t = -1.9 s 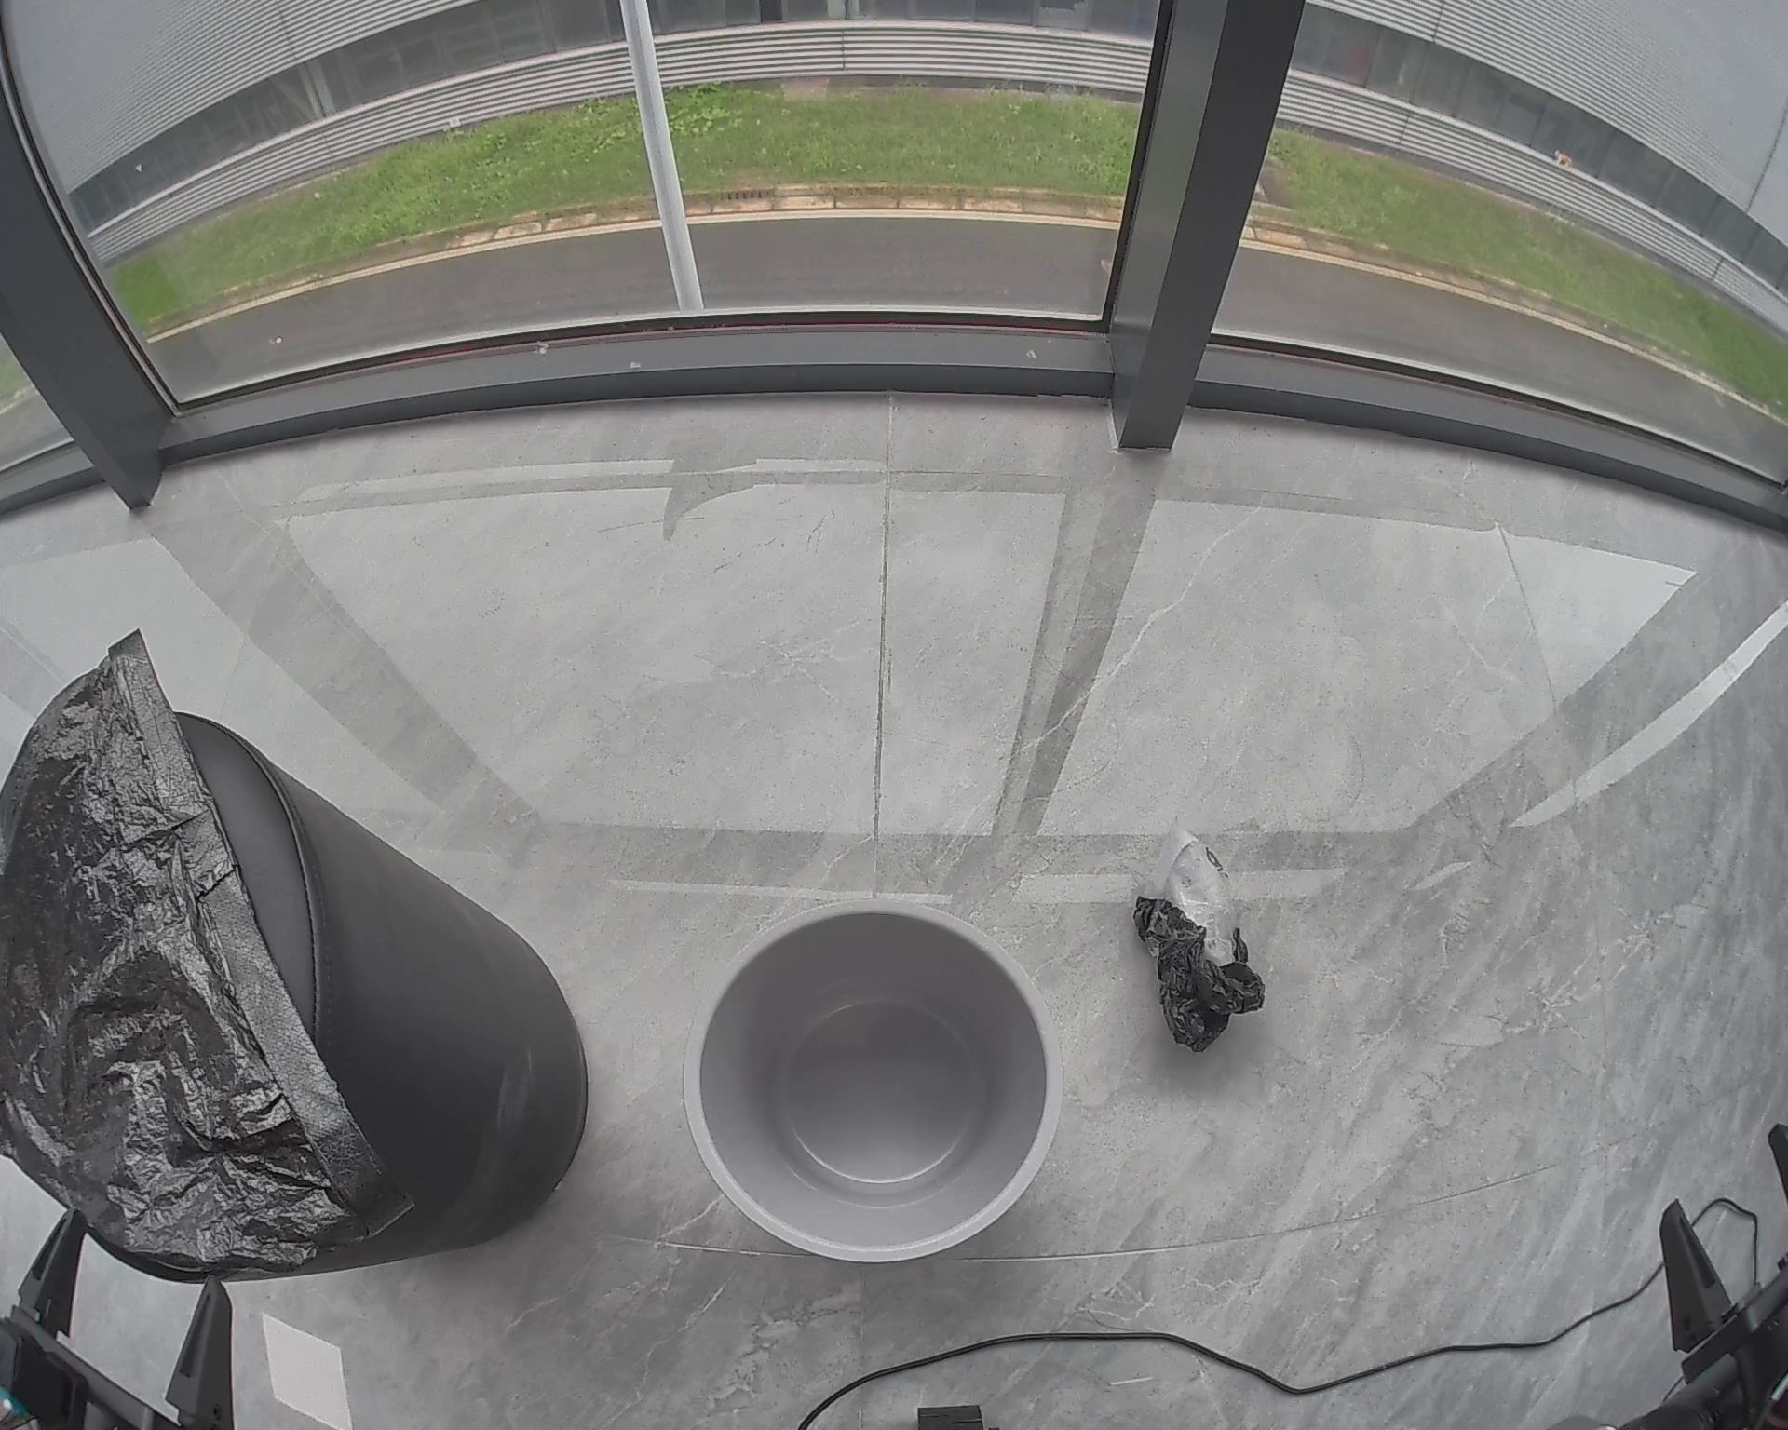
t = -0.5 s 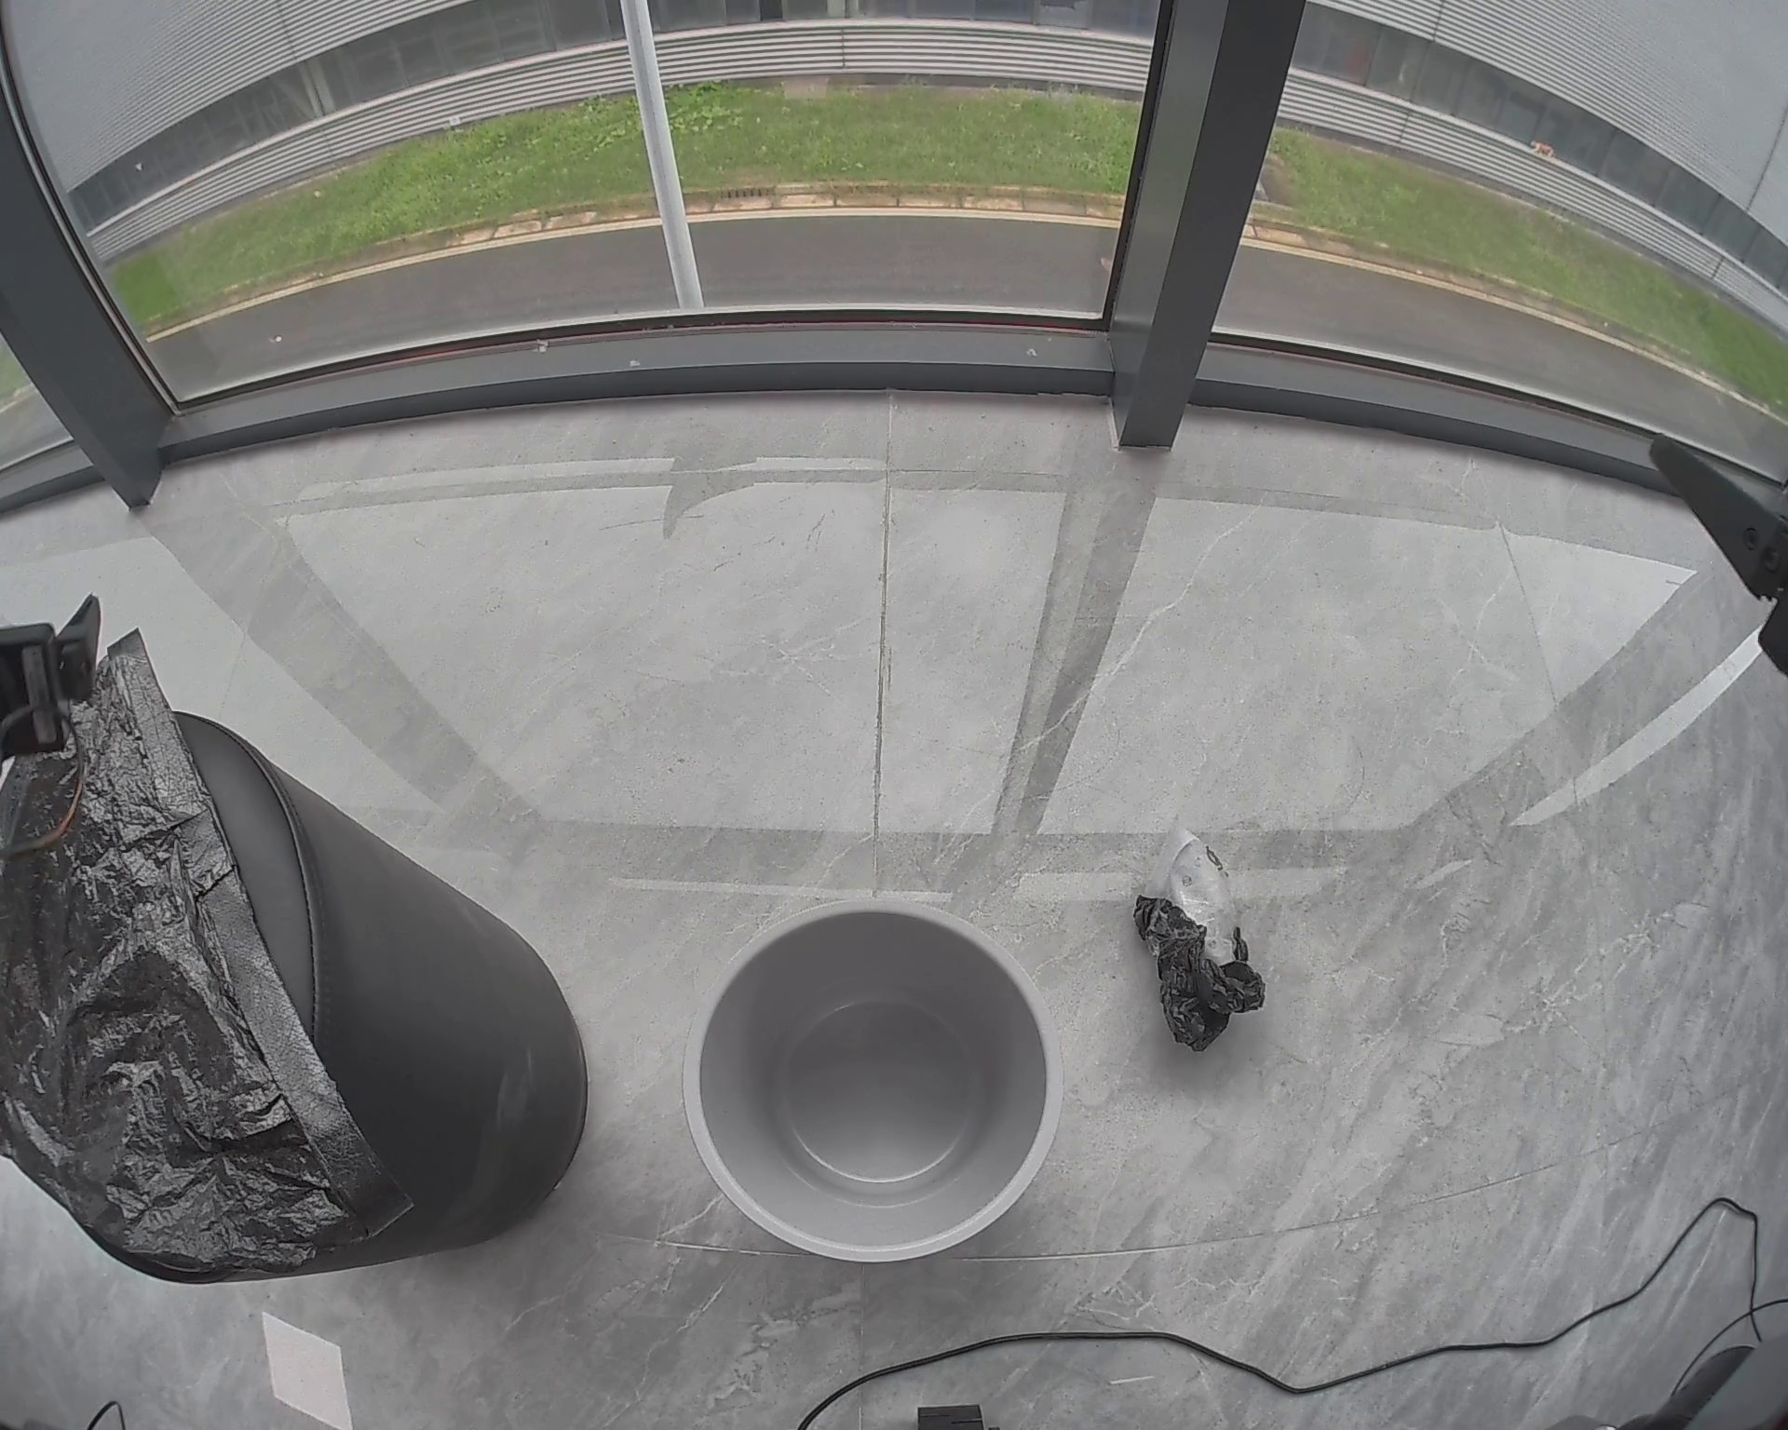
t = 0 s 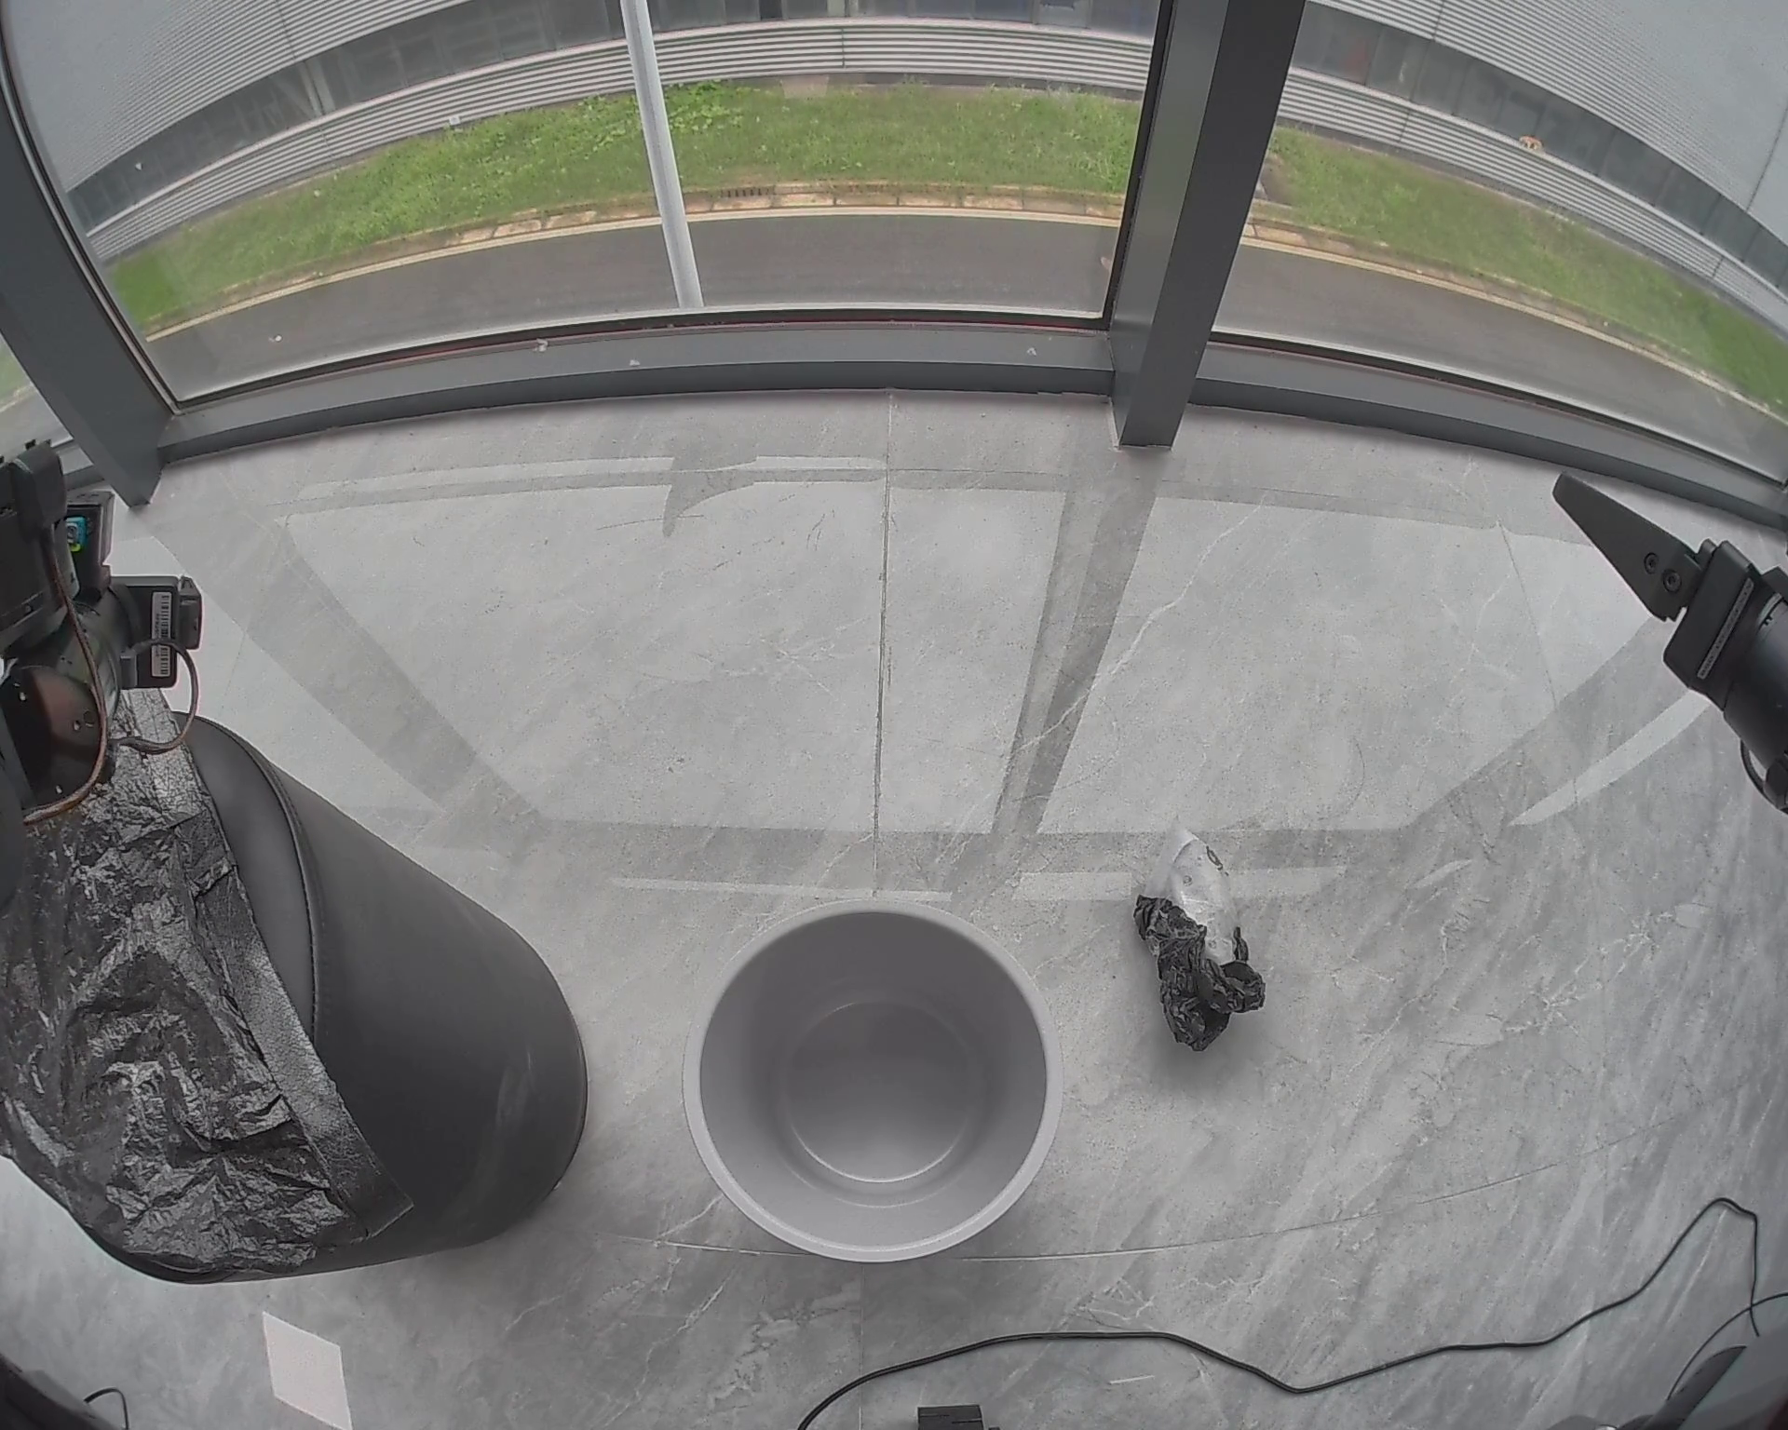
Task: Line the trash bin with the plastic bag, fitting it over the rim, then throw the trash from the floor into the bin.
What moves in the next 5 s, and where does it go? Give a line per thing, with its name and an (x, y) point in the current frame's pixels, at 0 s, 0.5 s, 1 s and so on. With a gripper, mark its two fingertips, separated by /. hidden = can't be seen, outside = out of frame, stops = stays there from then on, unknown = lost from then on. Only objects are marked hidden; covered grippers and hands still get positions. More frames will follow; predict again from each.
black plastic bag: (156, 1011) (156, 1011) (156, 1011) (156, 1011) (155, 1011) (152, 1011) (149, 1011) (146, 1011) (141, 922) (181, 800) (256, 643)
robot's left gripper: (49, 584)/(182, 584) (53, 617)/(183, 618) (45, 641)/(173, 641) (27, 673)/(155, 672) (7, 694)/(137, 693) outside/(124, 699) (22, 721)/(123, 726) (72, 728)/(78, 728) (21, 579)/(26, 577) (43, 427)/(48, 422) (99, 301)/(105, 294)
robot's right gripper: (1570, 487)/(1649, 546) (1557, 500)/(1639, 557) (1555, 504)/(1636, 561) (1551, 507)/(1633, 563) (1546, 511)/(1630, 567) (1543, 514)/(1627, 569) (1544, 511)/(1626, 570) (1545, 510)/(1627, 570) (1560, 481)/(1632, 552) (1505, 517)/(1555, 593) (1162, 905)/(1241, 852)

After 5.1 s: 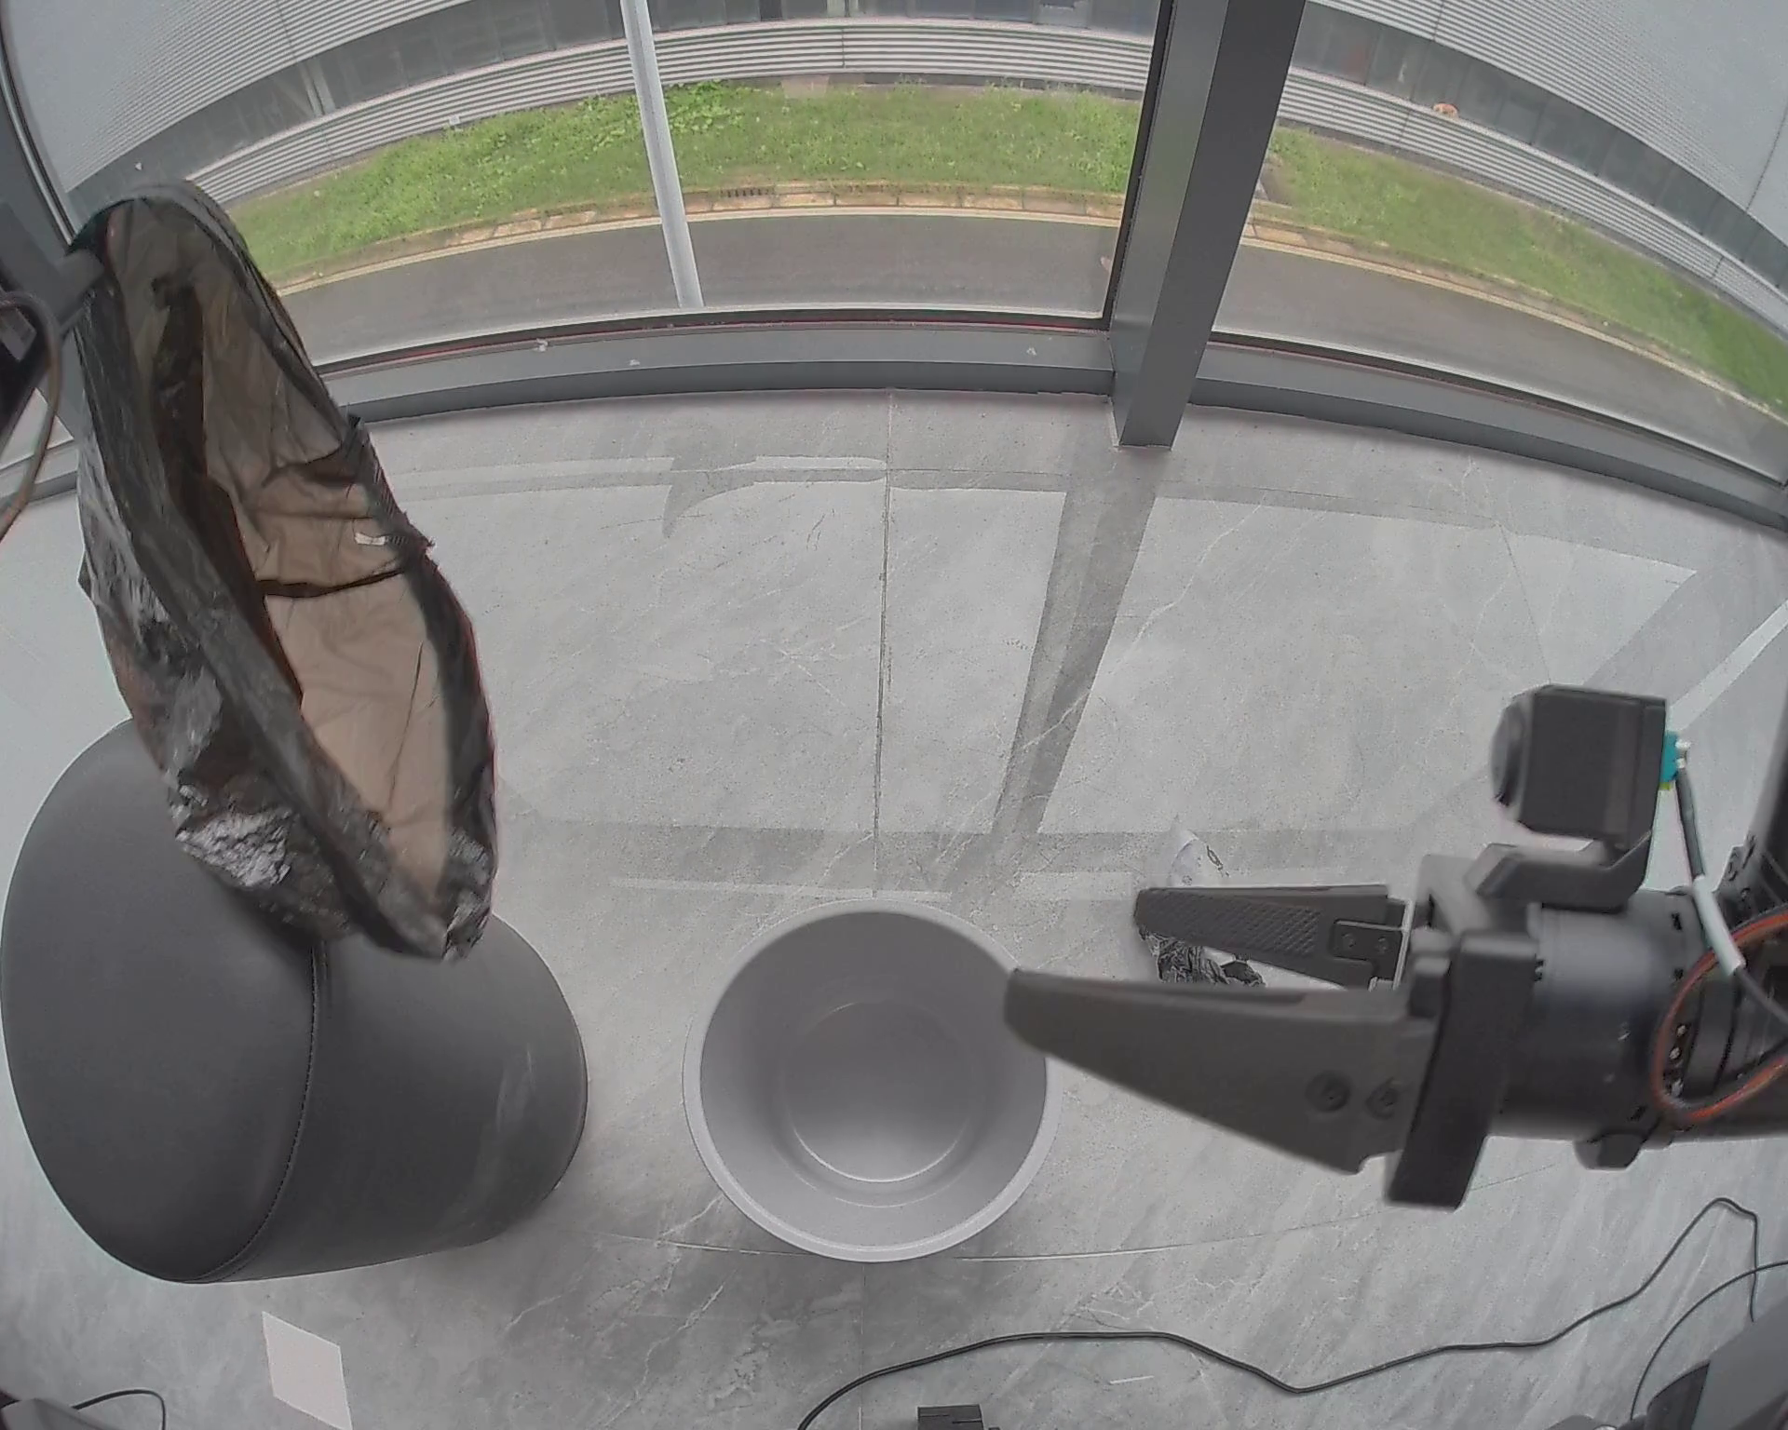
black plastic bag: (285, 587) (323, 492) (343, 437) (348, 435) (332, 475) (365, 504) (519, 665) (673, 825) (867, 1062) (878, 1127) (839, 1107)
robot's left gripper: (86, 257)/(92, 248) (94, 138)/(99, 127) (77, 132)/(81, 120) (70, 136)/(73, 123) (39, 169)/(39, 157) (35, 168)/(35, 156) (43, 168)/(43, 155) (263, 562)/(263, 556) (539, 991)/(544, 989) (604, 1089)/(611, 1087) (601, 1065)/(606, 1063)
robot's right gripper: (1029, 999)/(1150, 907) (756, 970)/(952, 884) (557, 939)/(769, 873) (520, 912)/(721, 842) (513, 864)/(718, 802) (597, 850)/(616, 845) (658, 961)/(666, 958) (892, 1147)/(898, 1142) (1096, 1297)/(1100, 1293) (1033, 1301)/(1037, 1298) (953, 1224)/(957, 1222)

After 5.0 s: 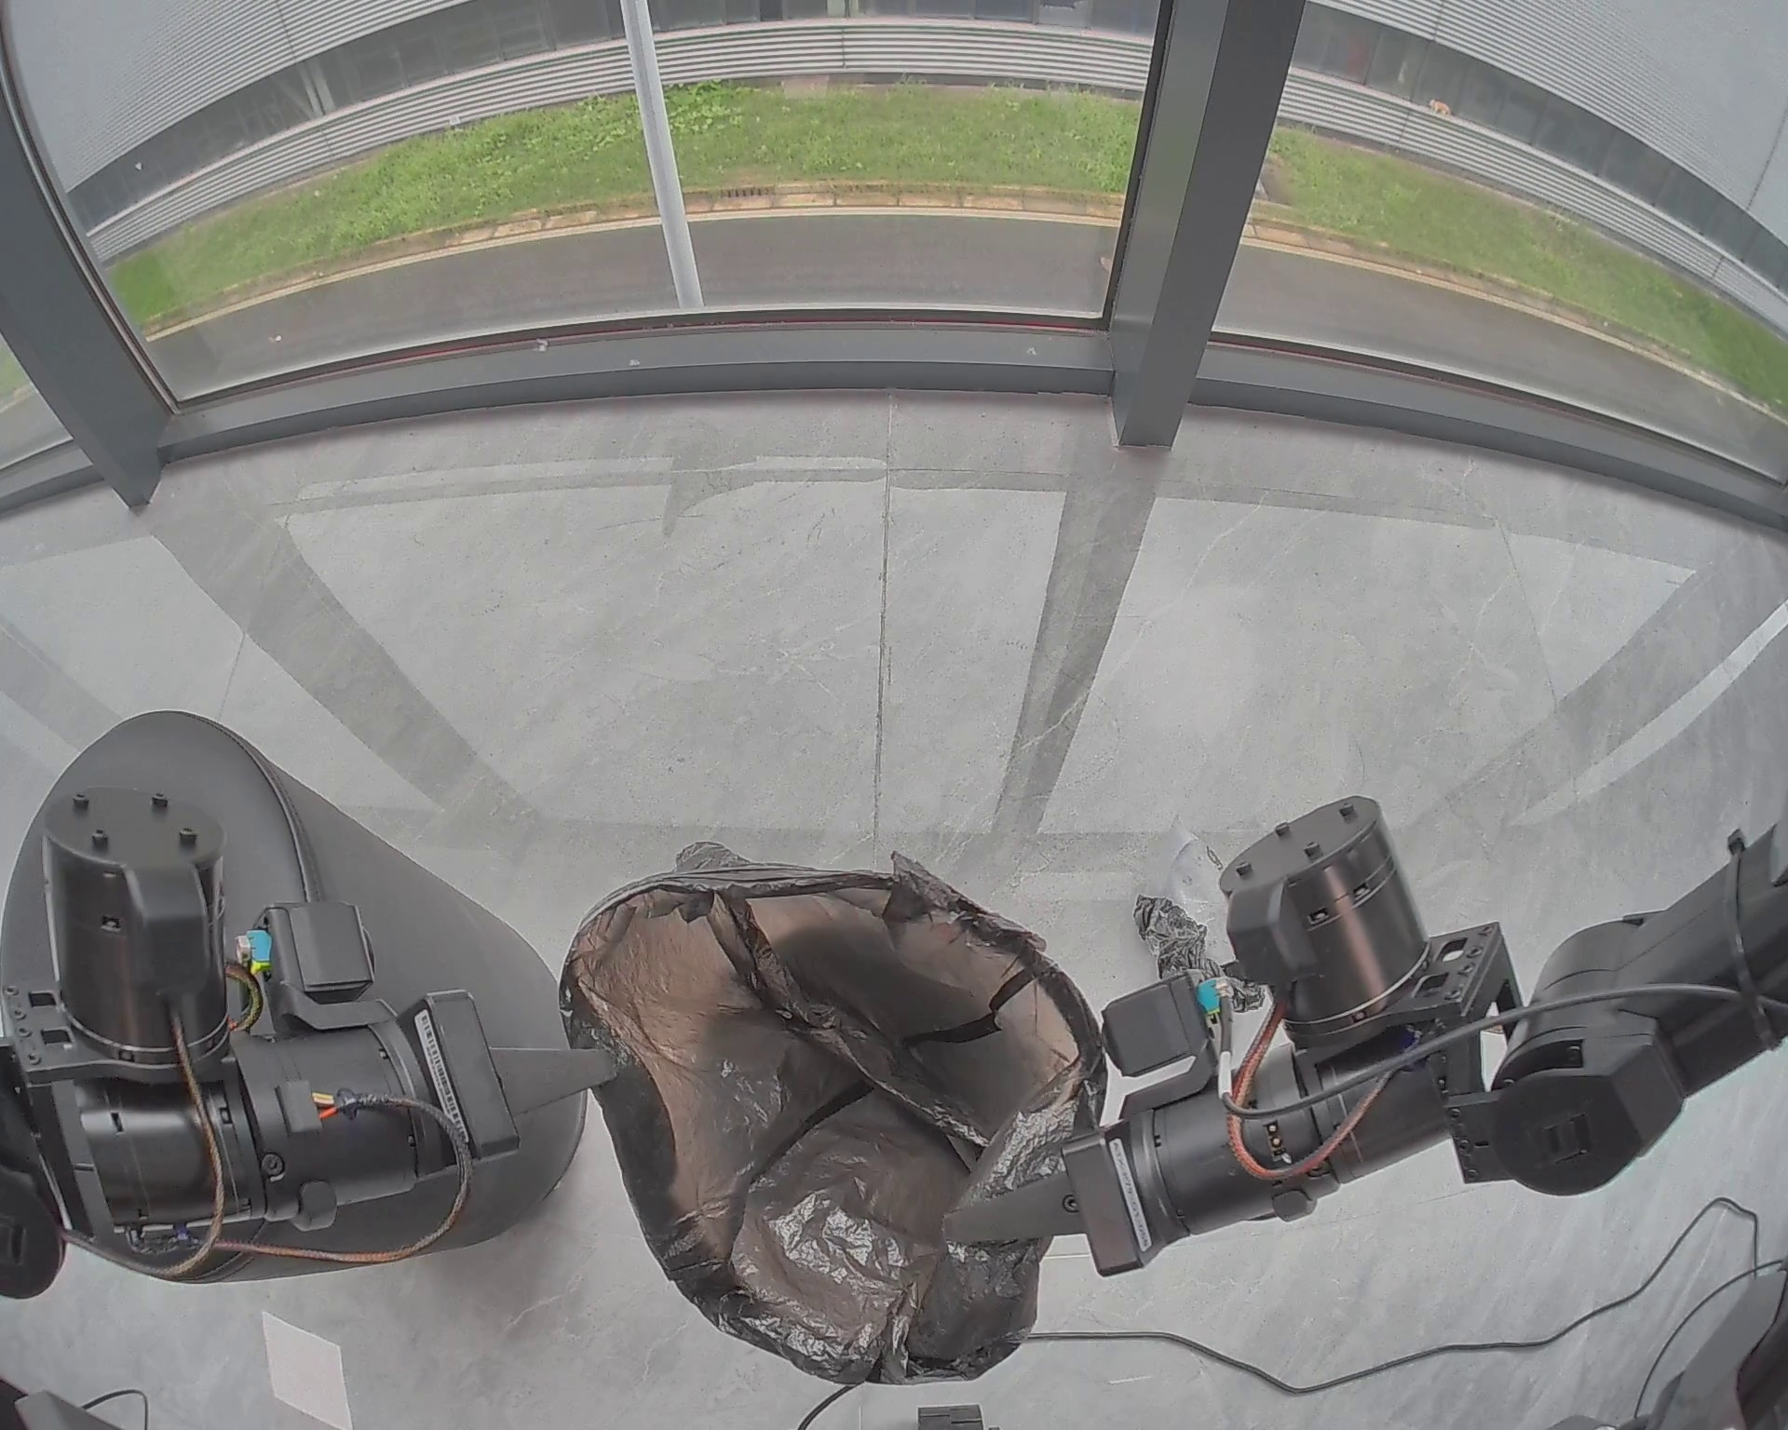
black plastic bag: (838, 1109) (844, 1084) (866, 1106) (868, 1104) (874, 1098) (879, 1092) stops
robot's left gripper: (605, 1068)/(610, 1066) (619, 1069)/(623, 1067) (666, 1131)/(671, 1129) (646, 1148)/(651, 1147) (657, 1139)/(663, 1138) (654, 1142)/(660, 1140) (663, 1134)/(668, 1133) stops
robot's right gripper: (956, 1229)/(961, 1227) (976, 1169)/(980, 1168) (1021, 1187)/(1024, 1185) (1066, 1171)/(1070, 1170) (1077, 1144)/(1081, 1143) (1084, 1116)/(1088, 1115) (1068, 1101)/(1082, 1097) (1048, 1050)/(1148, 1023) (881, 995)/(999, 912) (794, 1136)/(908, 1039) (792, 1146)/(902, 1055)

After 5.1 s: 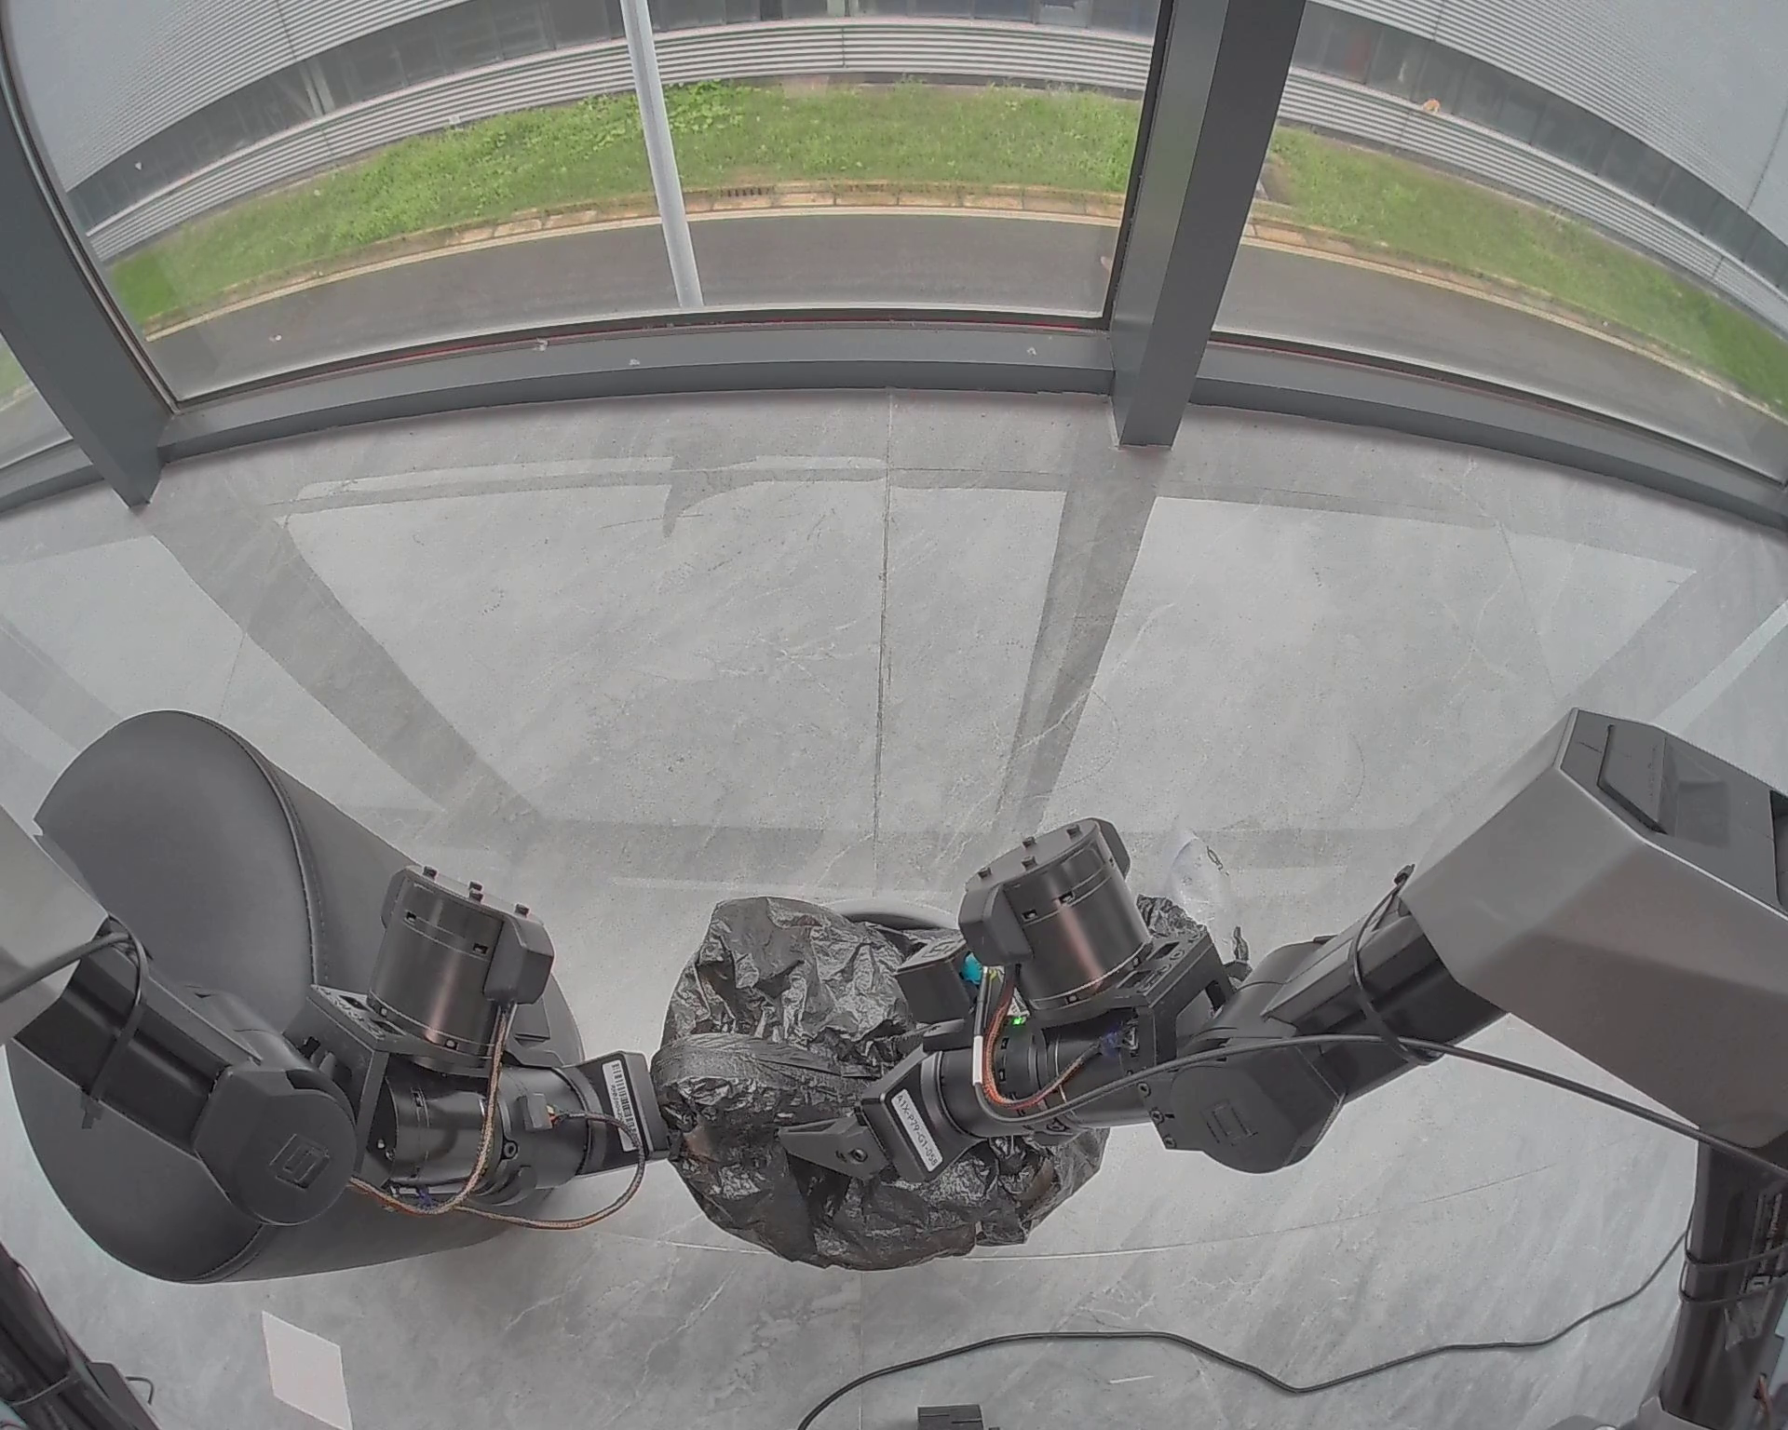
robot's left gripper: (663, 1126)/(668, 1124) (664, 1127)/(670, 1126) (665, 1127)/(670, 1126) (664, 1129)/(670, 1127) (656, 1110)/(661, 1108) (670, 1054)/(675, 1053) (669, 1067)/(674, 1066) (676, 1054)/(682, 1052) (636, 1013)/(642, 1011) (722, 1073)/(727, 1072) (782, 1035)/(787, 1034)
robot's right gripper: (792, 1135)/(902, 1046) (798, 1113)/(909, 1028) (793, 1148)/(902, 1059) (848, 1107)/(856, 1101) (884, 1026)/(889, 1023) (875, 968)/(880, 965) (907, 914)/(913, 911) (898, 901)/(903, 898) (898, 884)/(903, 881) stops

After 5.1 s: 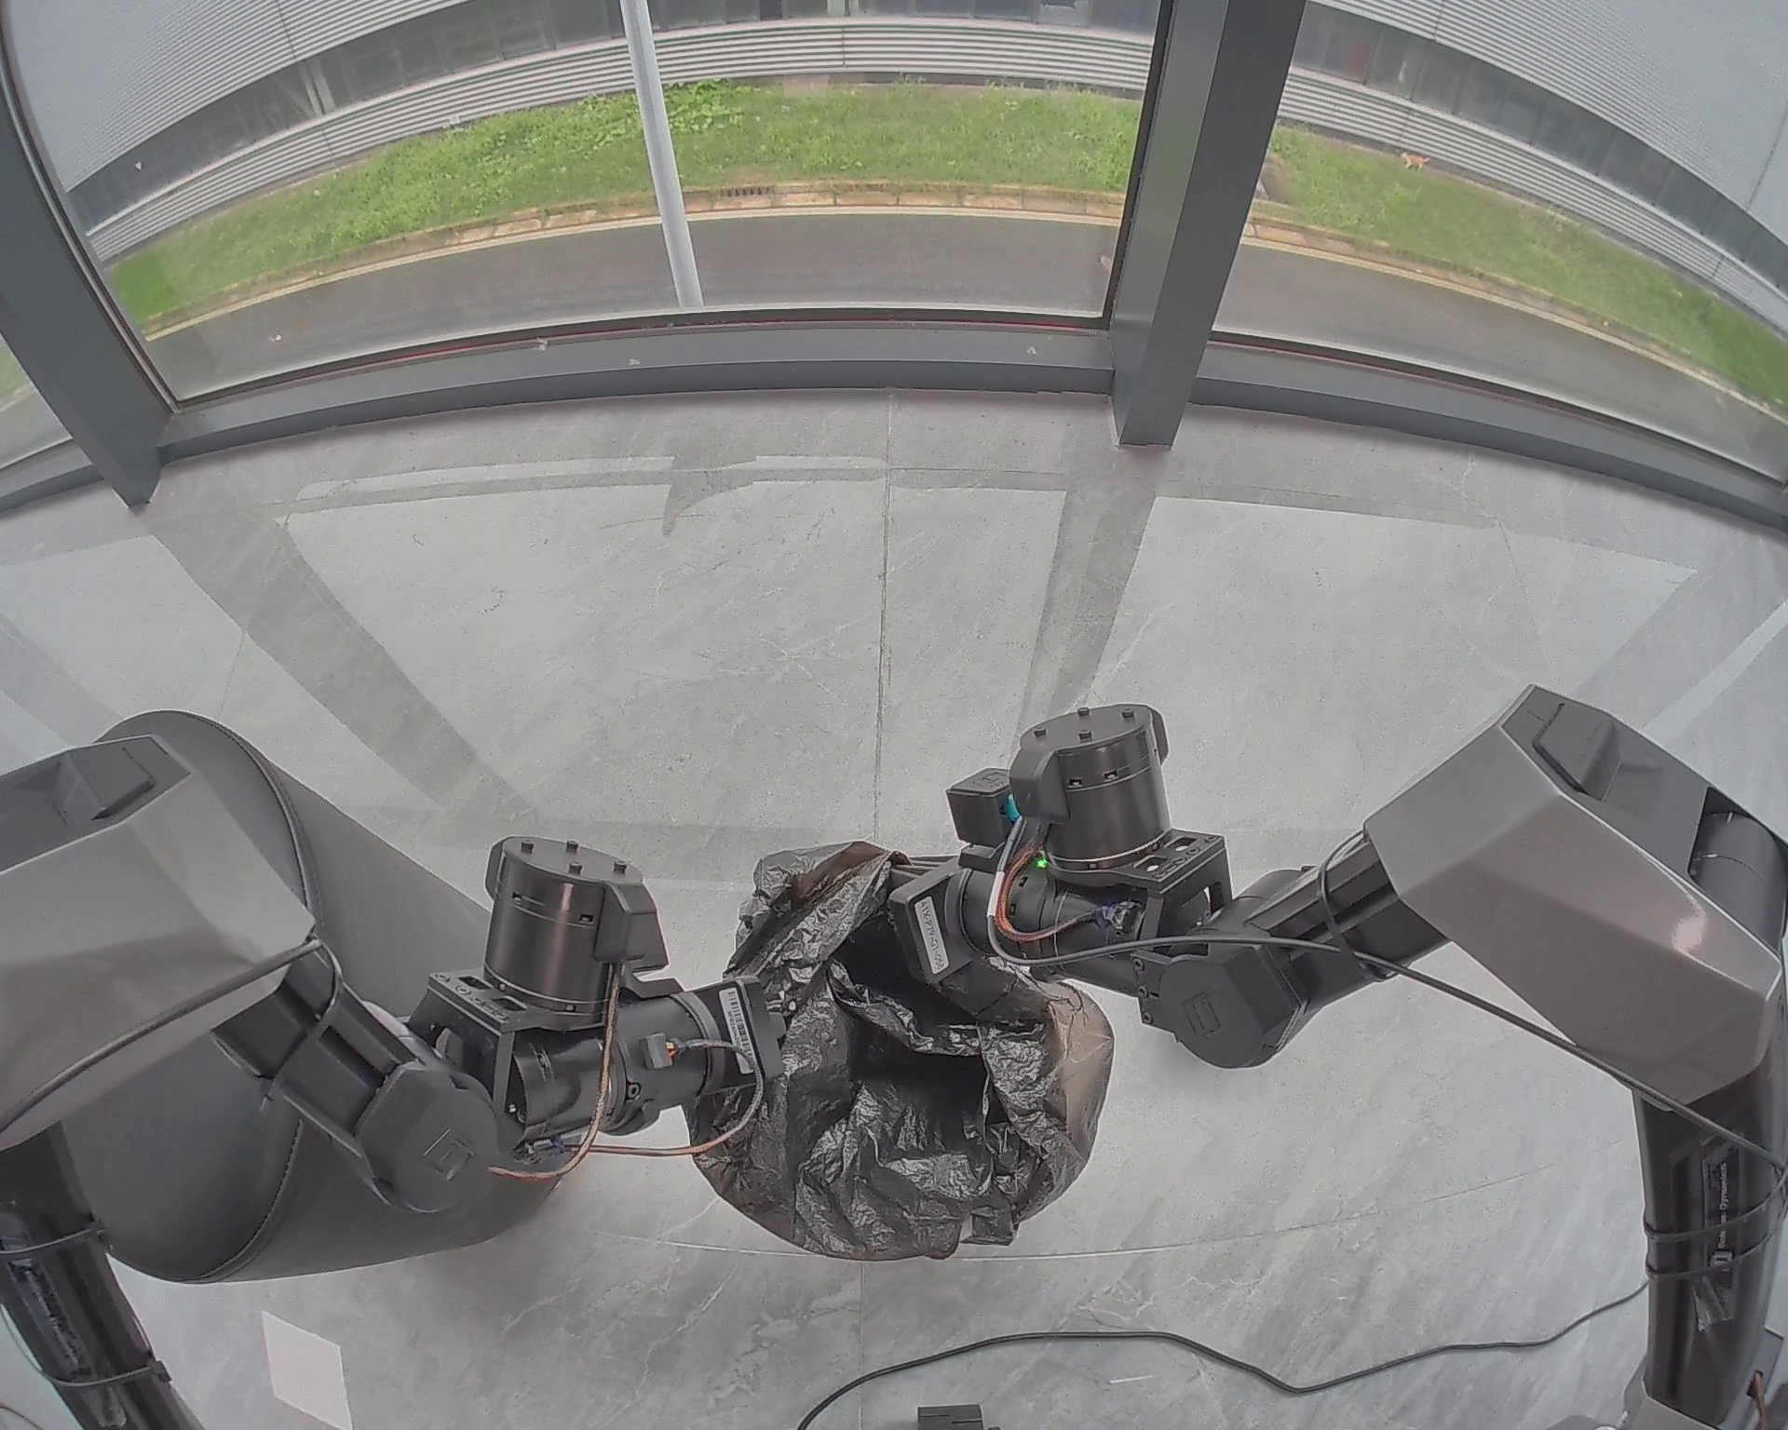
robot's left gripper: (779, 1022)/(784, 1021) (752, 985)/(757, 984) (754, 983)/(759, 982) (745, 981)/(750, 979) (742, 983)/(747, 981) (733, 972)/(737, 970) (705, 945)/(710, 943) stops
robot's right gripper: (895, 872)/(900, 869) (897, 869)/(903, 866) (917, 849)/(922, 846) (937, 851)/(942, 848) (949, 857)/(953, 854) (947, 853)/(952, 850) (943, 845)/(948, 842) (884, 851)/(1002, 788) (866, 907)/(992, 828) (935, 984)/(1057, 901) (999, 924)/(1117, 858)

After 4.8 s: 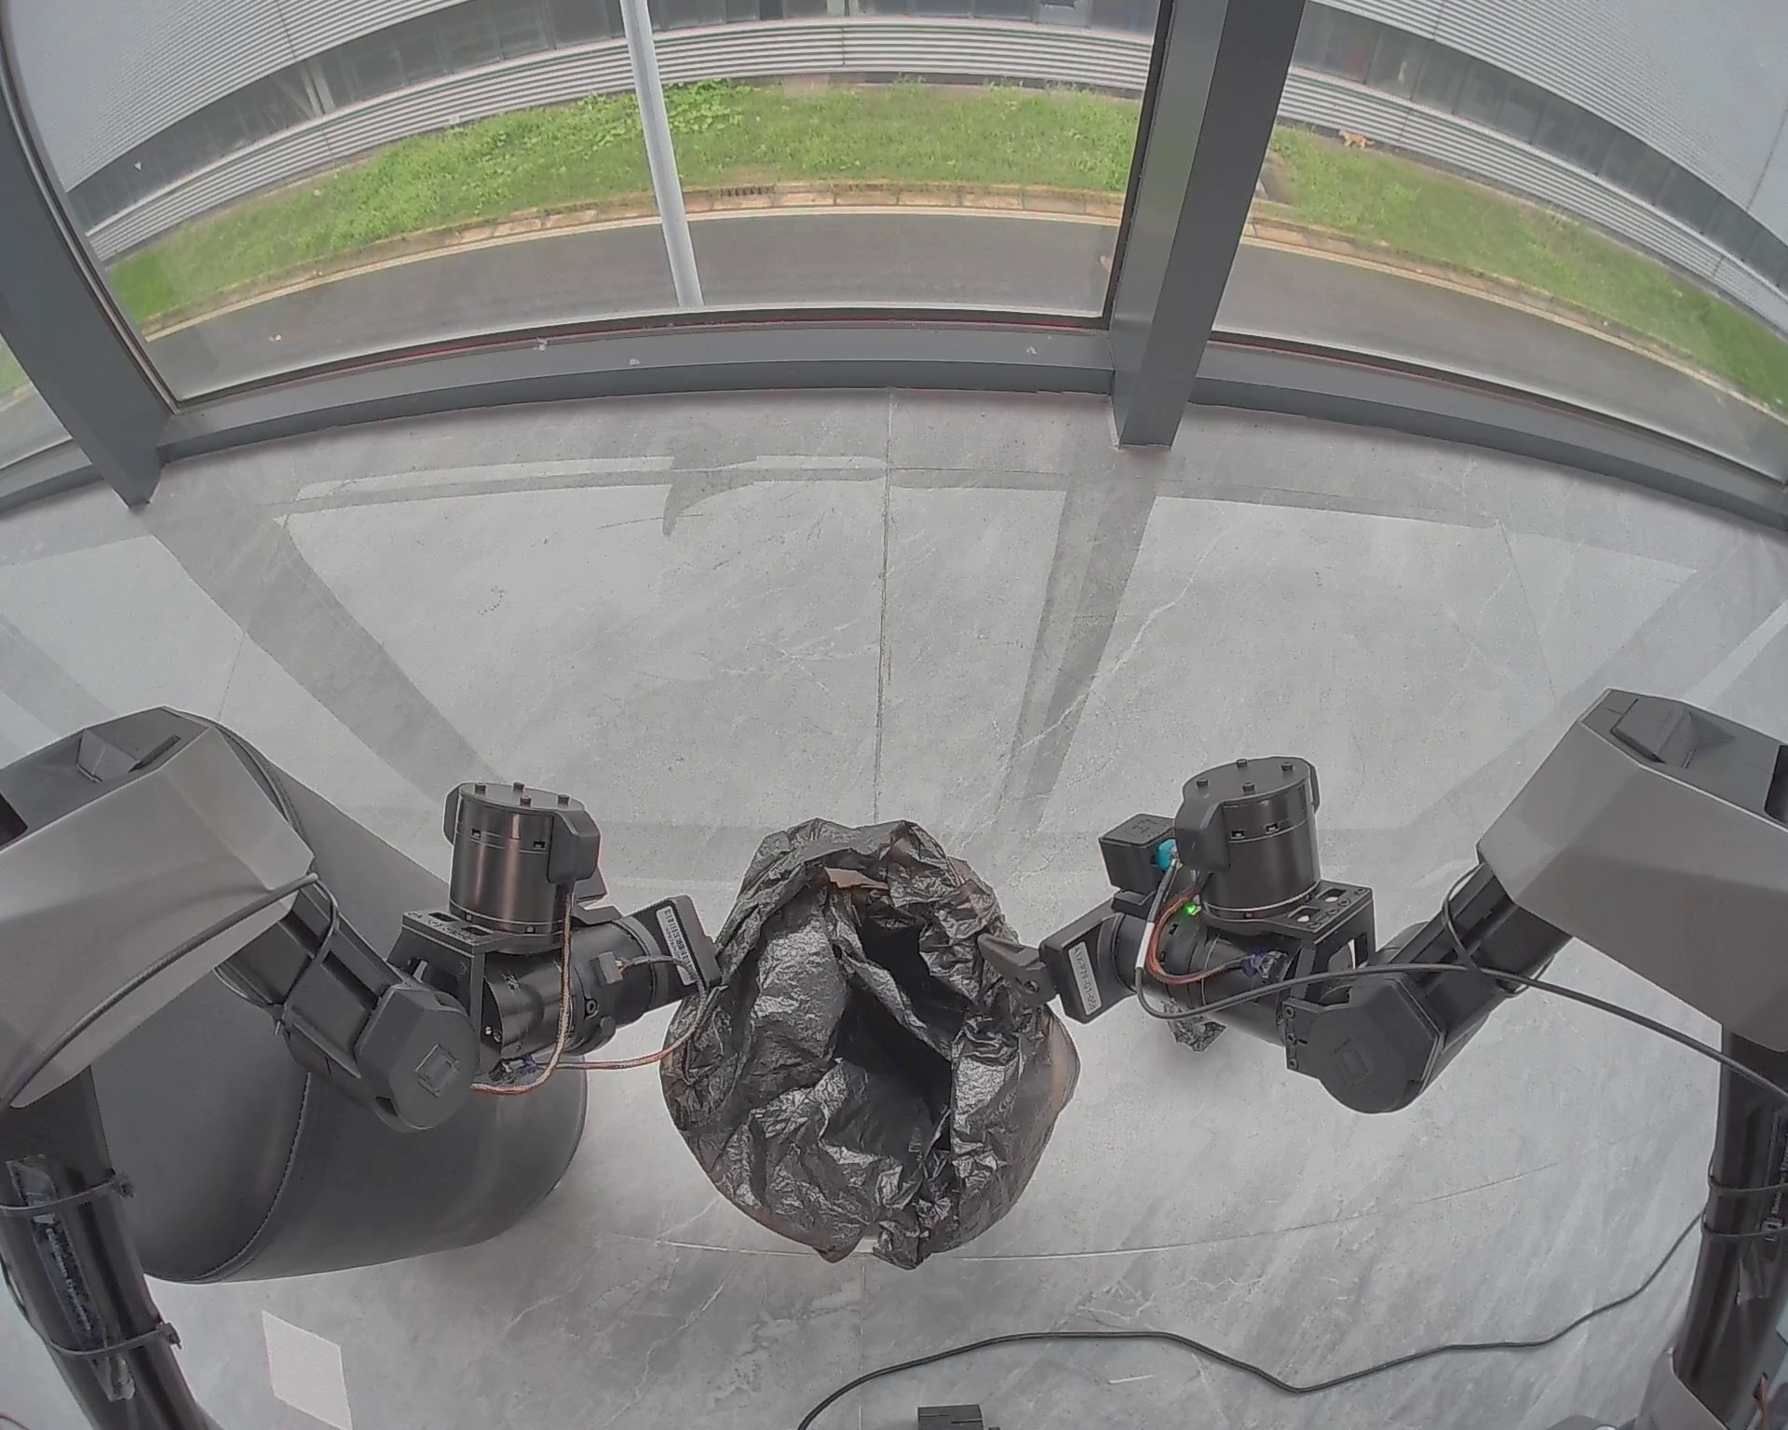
robot's left gripper: (710, 946)/(715, 944) (711, 947)/(715, 945) (709, 936)/(713, 934) (740, 914)/(745, 912) (803, 989)/(808, 988) (787, 947)/(792, 945) (773, 908)/(778, 906) (760, 877)/(764, 875) (732, 874)/(737, 872) (735, 923)/(739, 921) (737, 945)/(742, 944)
robot's right gripper: (988, 941)/(1107, 870) (1007, 909)/(1124, 846) (1014, 943)/(1128, 882) (1008, 954)/(1120, 893) (1026, 873)/(1144, 822) (1035, 845)/(1155, 798) (1038, 856)/(1157, 808) (1038, 869)/(1157, 820) stops

